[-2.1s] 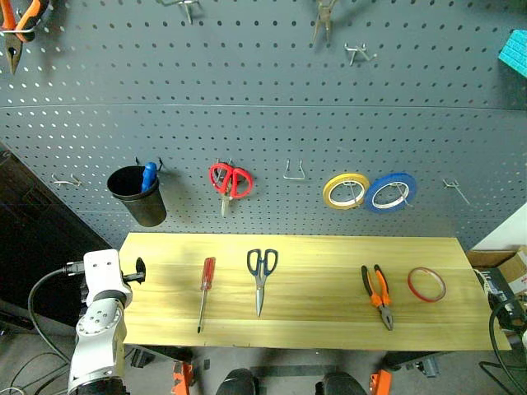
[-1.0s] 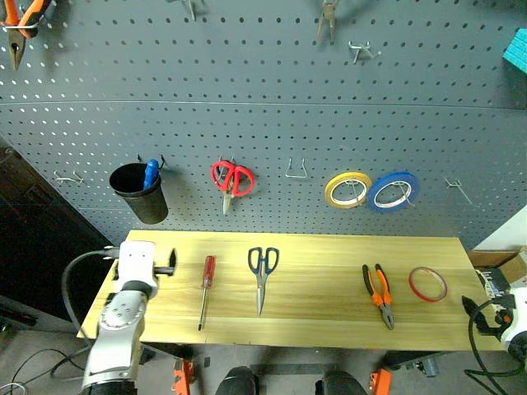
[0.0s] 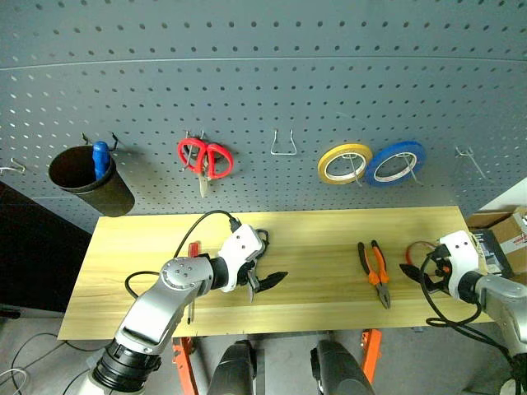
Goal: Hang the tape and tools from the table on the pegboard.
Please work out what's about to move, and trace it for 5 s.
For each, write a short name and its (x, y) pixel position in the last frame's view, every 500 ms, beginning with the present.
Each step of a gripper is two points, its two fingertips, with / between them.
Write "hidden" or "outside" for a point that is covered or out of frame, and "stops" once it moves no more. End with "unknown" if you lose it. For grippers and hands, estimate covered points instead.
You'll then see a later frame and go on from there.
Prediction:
red tape roll: (424, 258) (427, 255) (432, 252) (472, 244) (491, 188) (489, 172) (461, 156) (464, 154) (459, 154) stops
orange and black pliers: (376, 272) (378, 269) (379, 269) (384, 271) (380, 267) (380, 267) (376, 266) (377, 264) (375, 263) (373, 263) (355, 251)
left gripper: (262, 239)/(288, 272) (291, 239)/(306, 276) (299, 240)/(314, 279) (311, 226)/(329, 264) (326, 220)/(343, 264) (329, 219)/(346, 263) (294, 230)/(306, 272) (275, 250)/(280, 291) (274, 247)/(281, 287) (271, 245)/(280, 283) (249, 234)/(268, 268)
right gripper: (399, 264)/(436, 254) (401, 259)/(428, 250) (418, 256)/(426, 251) (452, 254)/(460, 250) (455, 198)/(466, 196) (459, 178)/(471, 179) (411, 226)/(455, 224) (364, 265)/(397, 260) (364, 264)/(389, 261) (364, 265)/(384, 262) (346, 254)/(365, 249)

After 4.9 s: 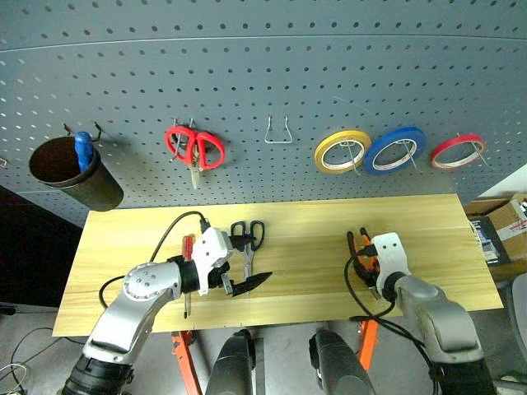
orange and black pliers: (366, 261) (313, 213) (301, 155) (288, 96) (280, 80) (282, 104) (286, 118) (292, 117) (286, 116) (286, 116) (290, 116)
red-handled screwdriver: (187, 274) (188, 272) (188, 271) (188, 270) (188, 269) (188, 269) (190, 267) (194, 264) stops
left gripper: (256, 237)/(273, 272) (221, 224)/(249, 253) (221, 207)/(248, 237) (220, 190)/(248, 221) (219, 183)/(248, 212) (218, 185)/(248, 211) (219, 209)/(250, 230) (226, 253)/(265, 265) (227, 251)/(265, 256) (224, 251)/(254, 253) (235, 250)/(251, 252)
right gripper: (357, 263)/(375, 260) (298, 218)/(326, 207) (283, 161)/(315, 152) (269, 105)/(305, 96) (261, 93)/(298, 83) (263, 123)/(301, 110) (280, 179)/(313, 159) (310, 264)/(332, 238) (311, 272)/(331, 243) (310, 263)/(331, 233) (308, 259)/(329, 227)

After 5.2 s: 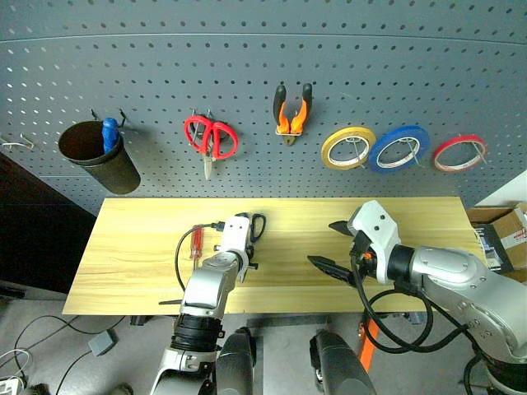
blue-handled scissors: (247, 244) (238, 238) (223, 222) (203, 187) (198, 168) (209, 171) (209, 165) (209, 158) (209, 152) (215, 152) (222, 152)
red-handled screwdriver: (195, 262) (192, 263) (190, 264) (193, 262) (194, 261) (193, 261) (192, 261) (191, 260) (183, 244) (141, 165) (100, 86)
left gripper: (240, 250)/(249, 252) (232, 248)/(241, 250) (216, 234)/(226, 238) (196, 205)/(208, 209) (192, 189)/(205, 192) (207, 194)/(226, 202) (194, 214)/(215, 219) (182, 235)/(205, 237) (175, 229)/(188, 230) (130, 149)/(149, 151) (85, 69)/(110, 72)
right gripper: (307, 257)/(329, 225) (309, 249)/(331, 217) (312, 241)/(333, 206) (317, 233)/(337, 197) (317, 226)/(337, 191) (308, 222)/(329, 187) (297, 233)/(318, 199) (285, 244)/(307, 211) (279, 249)/(299, 215) (278, 237)/(294, 197) (278, 226)/(289, 179)

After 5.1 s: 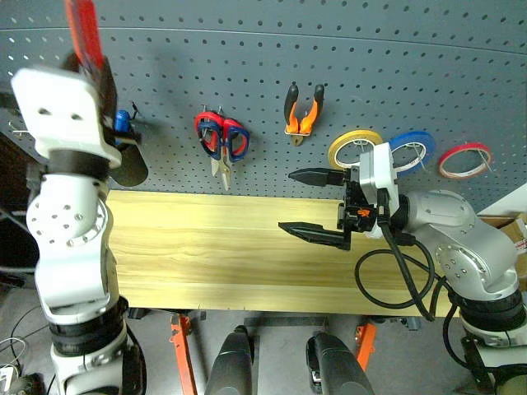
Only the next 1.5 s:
red-handled screwdriver: (91, 70) (69, 80) (84, 102) (111, 125)
left gripper: (76, 53)/(102, 56) (51, 59)/(75, 63) (60, 81)/(91, 82) (33, 91)/(106, 89)

